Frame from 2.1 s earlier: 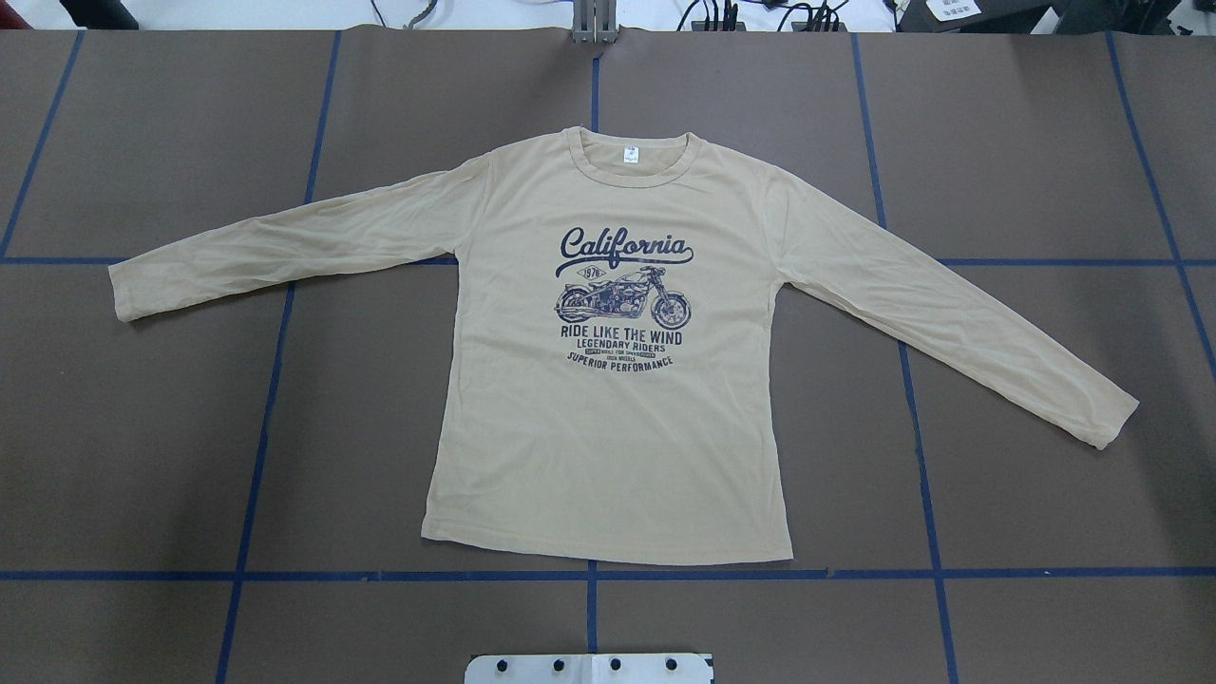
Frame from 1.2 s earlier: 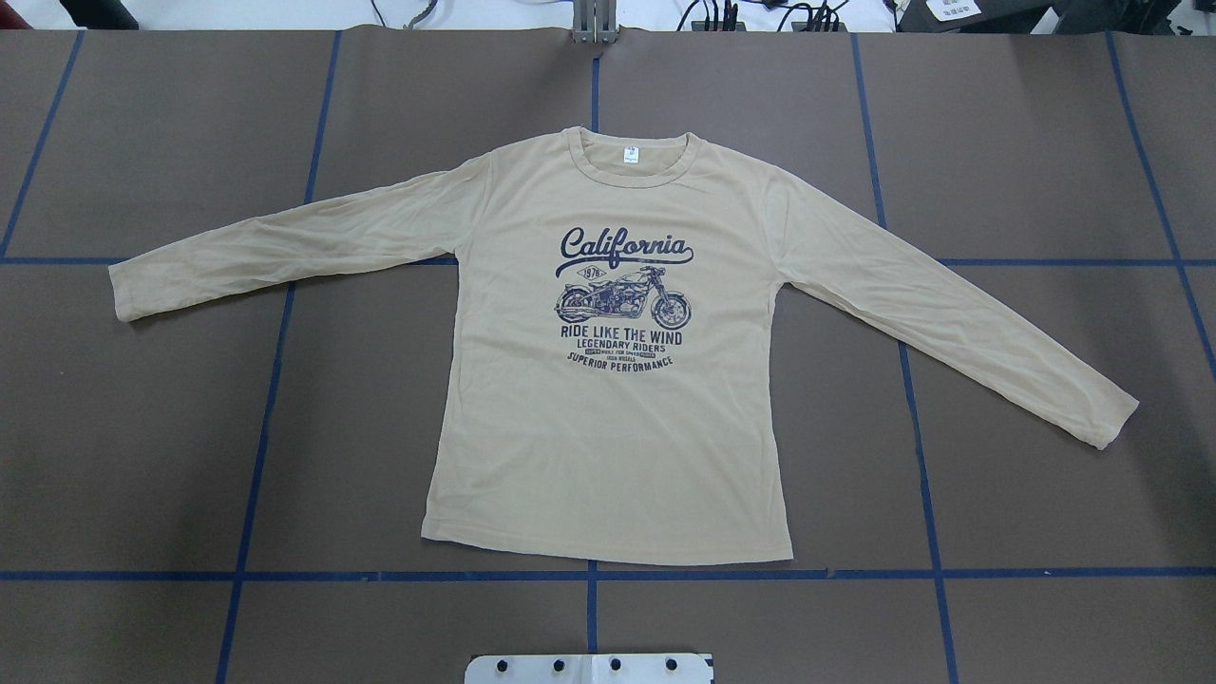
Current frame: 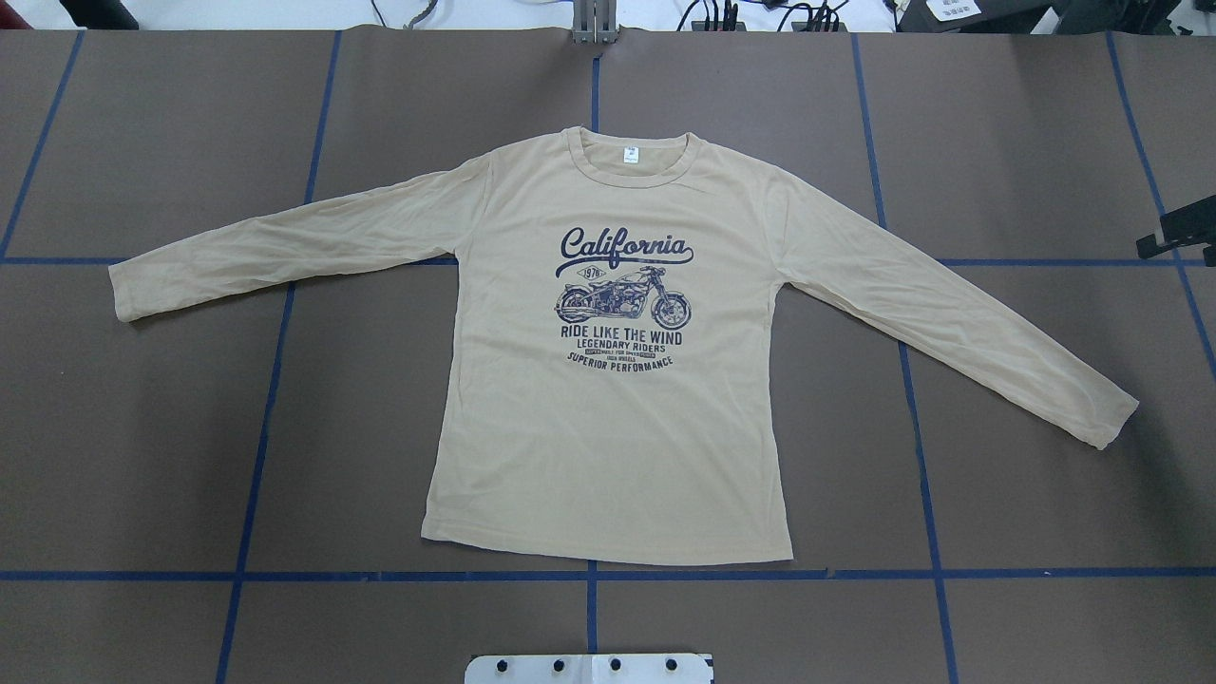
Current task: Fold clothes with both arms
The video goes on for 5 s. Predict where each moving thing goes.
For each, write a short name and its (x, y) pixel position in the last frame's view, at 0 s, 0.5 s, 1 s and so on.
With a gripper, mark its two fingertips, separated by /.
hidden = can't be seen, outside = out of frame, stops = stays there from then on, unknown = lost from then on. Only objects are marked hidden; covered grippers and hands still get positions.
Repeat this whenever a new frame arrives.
robot's right gripper: (1140, 253)/(1202, 260) (1074, 298)/(1138, 305) (1093, 358)/(1162, 357) (1086, 404)/(1153, 398) (1083, 408)/(1149, 402) (1081, 413)/(1147, 407) (1088, 421)/(1151, 415) (1100, 429)/(1160, 424) (1094, 428)/(1152, 423) (1096, 427)/(1131, 423) (1103, 424)/(1108, 424)

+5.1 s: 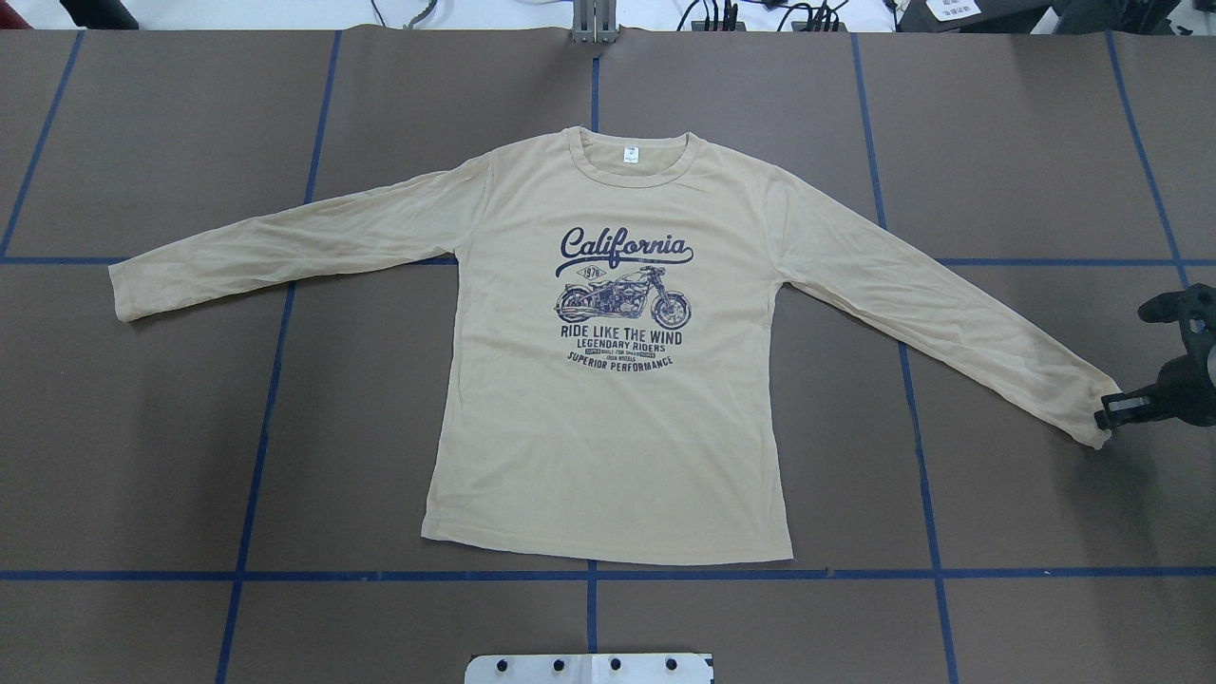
beige long-sleeve shirt: (619, 334) (614, 333) (606, 331) (593, 329) (582, 329) (573, 331) stops
robot's right gripper: (1101, 421)/(1104, 421) (1066, 396)/(1067, 395) (1015, 314)/(1016, 314) (906, 189)/(908, 189) (797, 104)/(799, 105) (667, 92)/(668, 92) (634, 153)/(636, 153) (598, 160)/(600, 160) (535, 196)/(536, 195) (468, 204)/(505, 203) (447, 189)/(519, 196)

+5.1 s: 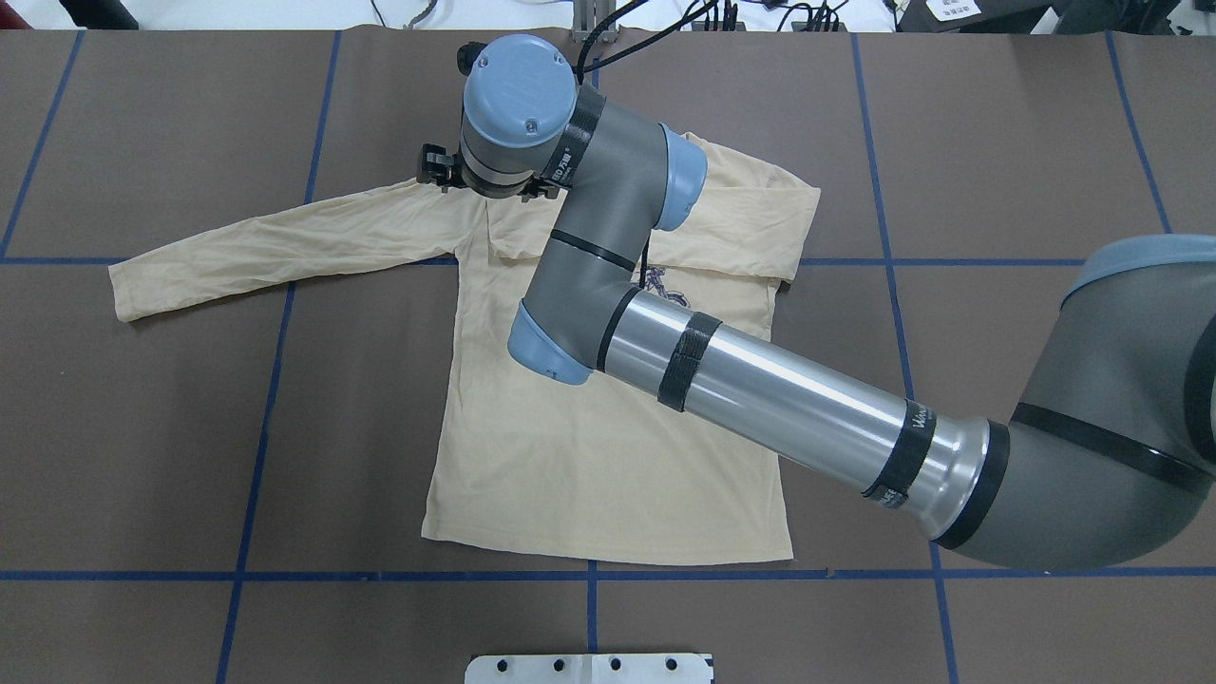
robot's left gripper: outside outside/(64, 191) (45, 239)/(115, 235) (83, 278)/(149, 279) (99, 289)/(154, 291) (96, 293)/(148, 294) (99, 294)/(145, 296) (102, 291)/(138, 292) stops
robot's right gripper: (450, 186)/(523, 194) (500, 179)/(575, 189) (665, 195)/(744, 200) (788, 204)/(868, 204) (798, 203)/(879, 202) stops

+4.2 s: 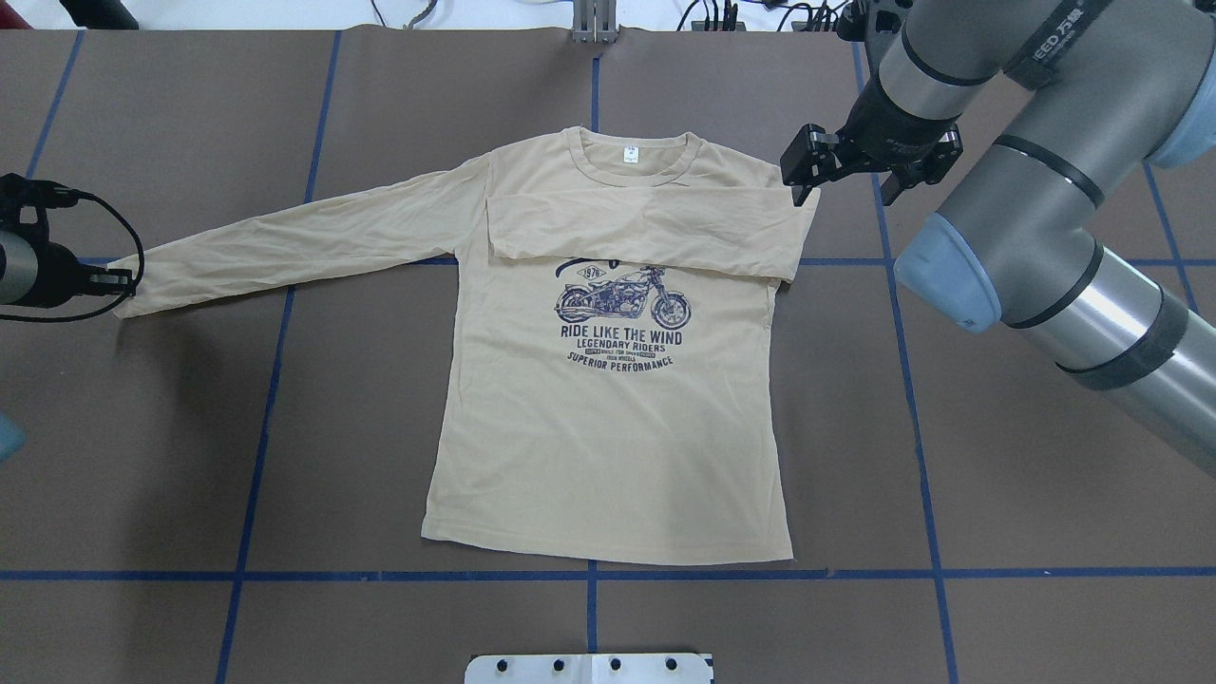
robot's left gripper: (118, 287)/(133, 288) (107, 290)/(130, 291) (107, 288)/(130, 289) (110, 287)/(130, 288) (107, 288)/(130, 289) (106, 288)/(130, 289) (106, 289)/(130, 289) (111, 288)/(128, 289) (121, 288)/(123, 288) (113, 286)/(129, 286) (74, 273)/(142, 276)

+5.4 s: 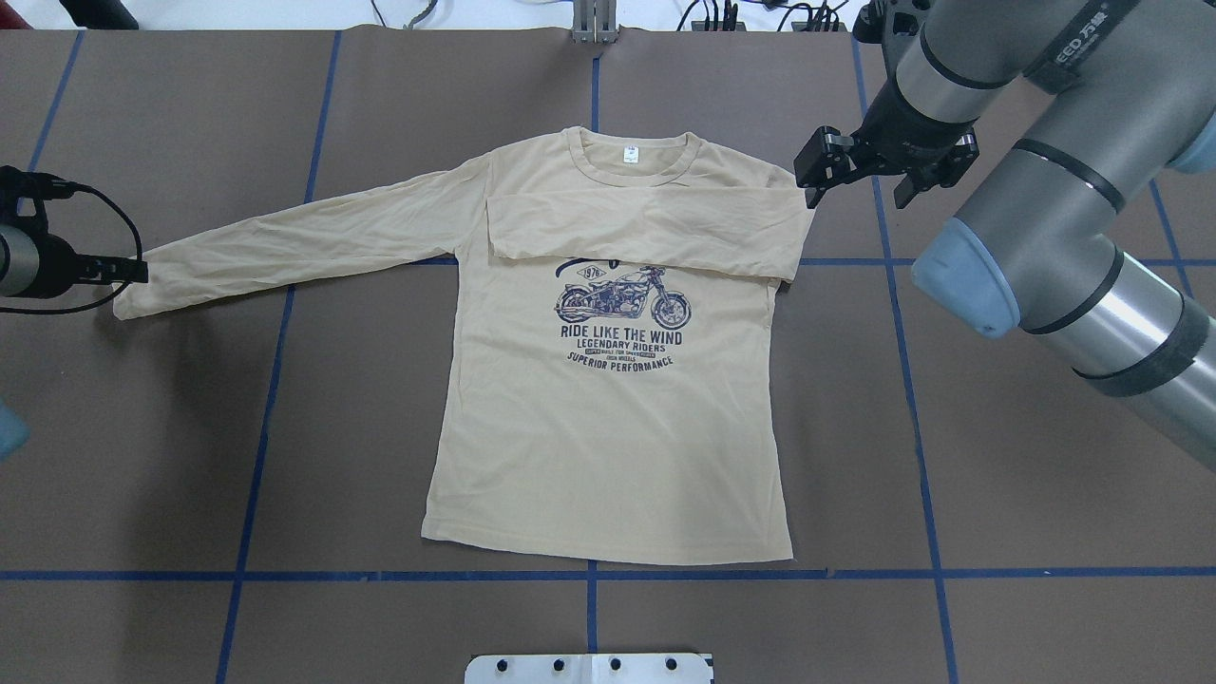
beige long-sleeve shirt: (570, 334) (570, 334) (570, 334) (568, 334) (569, 333) (570, 333) (587, 335) (602, 341) stops
robot's left gripper: (79, 273)/(143, 276) (89, 270)/(147, 272) (109, 269)/(137, 270) (125, 263)/(133, 264) (136, 256)/(137, 256) (176, 206)/(178, 206) (303, 135)/(305, 135) (449, 95)/(451, 94) (557, 138)/(558, 137) (600, 124)/(601, 124) (619, 122)/(620, 121)
robot's right gripper: (811, 203)/(893, 202) (813, 203)/(894, 203) (818, 202)/(899, 201) (826, 199)/(907, 199) (831, 199)/(913, 200) (835, 197)/(917, 199) (861, 191)/(943, 195) (926, 193)/(1008, 197) (939, 193)/(1020, 198) stops

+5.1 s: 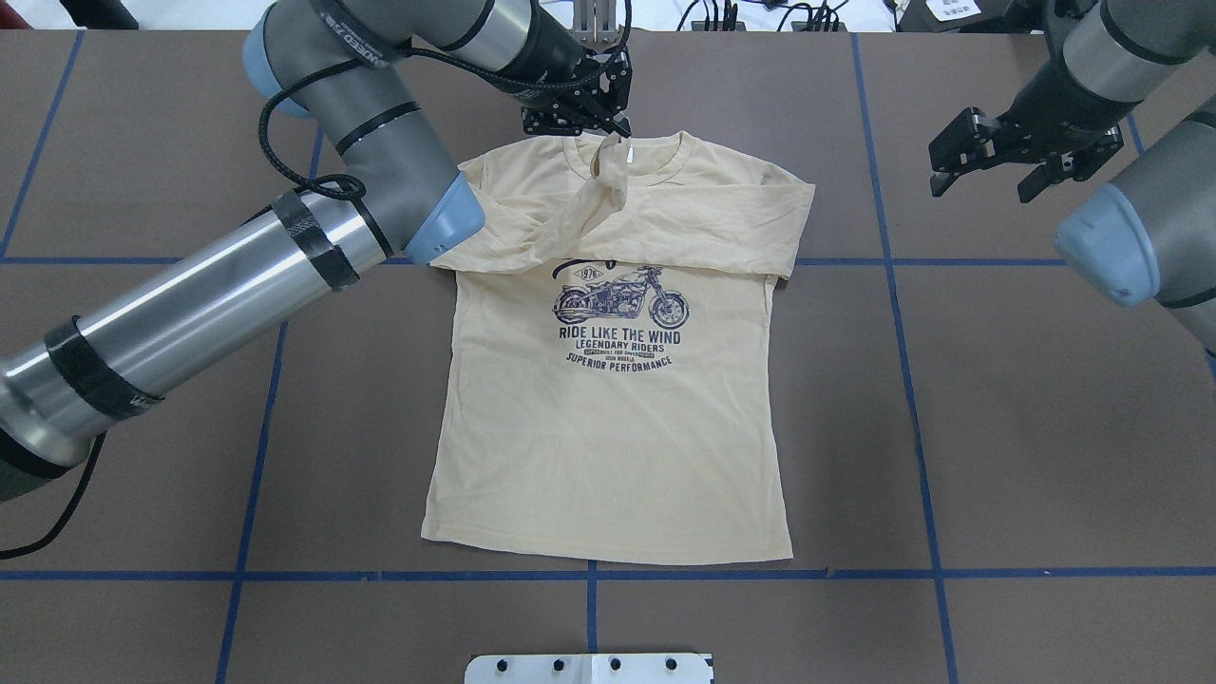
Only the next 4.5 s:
robot's left gripper: (624, 134)/(626, 133) (650, 201)/(651, 200) (661, 231)/(662, 230) (695, 268)/(696, 267) (693, 291)/(716, 282) (659, 299)/(721, 274) (576, 320)/(640, 292) (479, 348)/(546, 320) (457, 353)/(525, 325) (457, 355)/(525, 327)
robot's right gripper: (936, 191)/(1017, 196) (936, 191)/(1017, 196) (935, 191)/(1015, 196) (934, 191)/(1015, 197) (936, 189)/(1017, 195) (936, 190)/(1017, 196) (896, 218)/(974, 231) (834, 310)/(902, 326) (759, 418)/(829, 436) (737, 487)/(807, 499)

